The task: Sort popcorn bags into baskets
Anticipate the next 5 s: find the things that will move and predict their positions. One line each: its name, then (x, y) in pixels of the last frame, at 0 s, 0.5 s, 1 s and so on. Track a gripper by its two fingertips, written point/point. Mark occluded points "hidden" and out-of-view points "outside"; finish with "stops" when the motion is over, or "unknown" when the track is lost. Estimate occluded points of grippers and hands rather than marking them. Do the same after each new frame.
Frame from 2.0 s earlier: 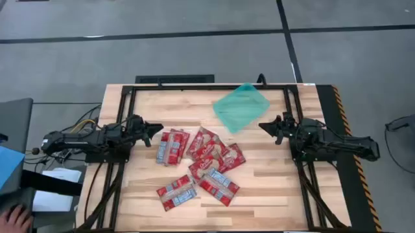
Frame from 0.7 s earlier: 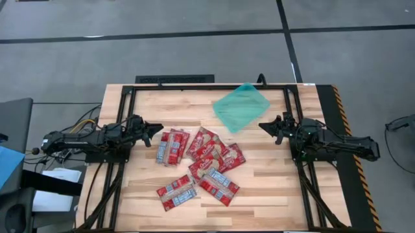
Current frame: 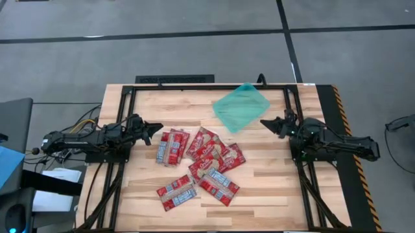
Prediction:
red popcorn bag: (219, 186) (219, 186) (219, 186) (219, 186) (219, 185) (222, 183) (226, 168) (236, 115) (247, 104) stops
robot's right gripper: (260, 120)/(260, 120) (268, 112)/(268, 112) (247, 149)/(248, 147) (230, 178)/(234, 170) (221, 186)/(223, 178) (224, 182)/(224, 181) (227, 163)/(227, 163) (245, 107)/(245, 107) (252, 98)/(252, 98) (252, 92)/(255, 88) (221, 109)/(224, 104)

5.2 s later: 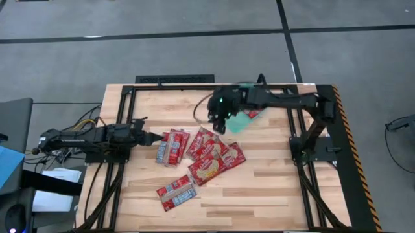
red popcorn bag: (170, 148) (170, 148) (170, 148) (173, 146) (179, 135) (182, 118) (181, 116) (182, 114) (202, 106) (228, 99) (238, 105)
robot's left gripper: (160, 136)/(163, 137) (155, 143)/(162, 142) (161, 147)/(166, 147) (166, 144)/(166, 144) (174, 131)/(174, 131) (172, 116)/(172, 116) stops
robot's right gripper: (209, 121)/(210, 114) (206, 130)/(209, 123) (206, 130)/(209, 124) (206, 129)/(208, 123) (198, 127)/(202, 122) (190, 119)/(194, 116) (187, 117)/(189, 114) (188, 116)/(188, 115) (200, 103)/(200, 103) (239, 96)/(239, 96) (240, 105)/(240, 105)

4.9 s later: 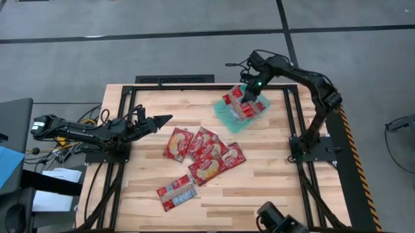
red popcorn bag: (239, 104) (236, 111) (237, 112) stops
red popcorn bag: (178, 144) (178, 144) (178, 144) (178, 144) (180, 145) (186, 146) (184, 136) (180, 112) (177, 104) stops
red popcorn bag: (207, 168) (207, 168) (207, 168) (207, 168) (208, 168) (211, 172) stops
robot's left gripper: (171, 115)/(172, 115) (171, 116)/(172, 116) (171, 117)/(173, 117) (167, 126)/(172, 126) (168, 141)/(175, 142) (178, 148)/(180, 148) (180, 134)/(180, 134) (170, 109)/(170, 109) (168, 105)/(168, 105) (169, 105)/(169, 105) (171, 107)/(171, 107)
robot's right gripper: (241, 103)/(241, 102) (239, 110)/(239, 110) (237, 108)/(239, 104) (240, 105)/(242, 102) (238, 106)/(240, 102) (236, 109)/(237, 105) (225, 106)/(226, 103) (206, 102)/(210, 97) (185, 103)/(188, 99) (182, 106)/(184, 104) (186, 101)/(186, 101)

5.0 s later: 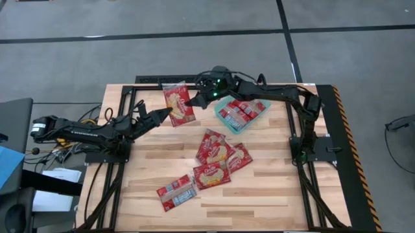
red popcorn bag: (179, 104) (220, 87) (252, 93) (249, 101) stops
red popcorn bag: (216, 153) (216, 153) (216, 153) (216, 153) (216, 153) (216, 153) (216, 153) (216, 153) (216, 153) (216, 154) (214, 133)
robot's left gripper: (171, 107)/(171, 107) (172, 108)/(172, 107) (171, 108)/(172, 107) (171, 108)/(172, 107) (171, 109)/(172, 108) (170, 108)/(171, 107) (174, 117)/(176, 117) (192, 132)/(195, 137) (211, 139)/(214, 148) (211, 151)/(212, 155) (214, 136)/(214, 136)
robot's right gripper: (186, 101)/(186, 101) (225, 87)/(225, 87) (255, 91)/(255, 91) (253, 98)/(253, 98) (253, 100)/(253, 99) (255, 98)/(256, 95) (253, 95)/(257, 91) (242, 86)/(245, 82) (241, 88)/(244, 83) (246, 83)/(249, 78) (249, 77)/(252, 73)

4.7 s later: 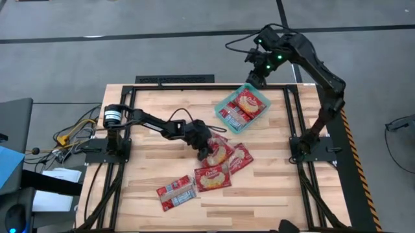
red popcorn bag: (217, 155) (212, 119) (208, 91) (209, 91) (209, 91) (209, 91) (216, 82) (230, 95) (241, 106) (238, 111) (237, 114)
robot's left gripper: (211, 151)/(211, 151) (211, 113)/(211, 113) (202, 89)/(202, 89) (203, 89)/(203, 89) (202, 88)/(203, 88) (202, 89)/(203, 89) (203, 91)/(205, 94) (203, 97)/(206, 102) (202, 98)/(206, 103) (202, 99)/(206, 103) (195, 107)/(201, 112)
robot's right gripper: (247, 83)/(249, 78) (249, 78)/(252, 74) (221, 90)/(224, 87) (223, 88)/(225, 85) (221, 92)/(223, 89) (215, 94)/(215, 93) (222, 85)/(222, 85) (243, 94)/(243, 93) (242, 108)/(242, 108) (238, 114)/(239, 114) (240, 103)/(243, 99)

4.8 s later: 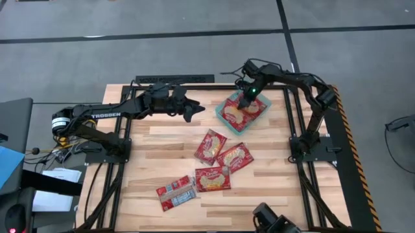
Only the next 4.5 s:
red popcorn bag: (211, 147) (211, 147) (211, 147) (212, 149) (211, 137) (206, 119) (201, 101) (199, 94) (210, 86) (237, 86)
robot's left gripper: (200, 102)/(204, 106) (193, 118)/(199, 123) (201, 138)/(207, 142) (204, 145)/(206, 146) (206, 135)/(206, 135) (193, 97)/(193, 97) (190, 90)/(190, 90) (190, 90)/(190, 90) (191, 93)/(193, 95) (190, 100)/(194, 103)
robot's right gripper: (237, 109)/(239, 106) (242, 98)/(245, 94) (245, 94)/(248, 90) (243, 101)/(246, 98) (242, 101)/(243, 97) (230, 95)/(233, 90) (207, 95)/(210, 91) (207, 95)/(207, 94) (214, 86)/(214, 86) (248, 84)/(249, 84)

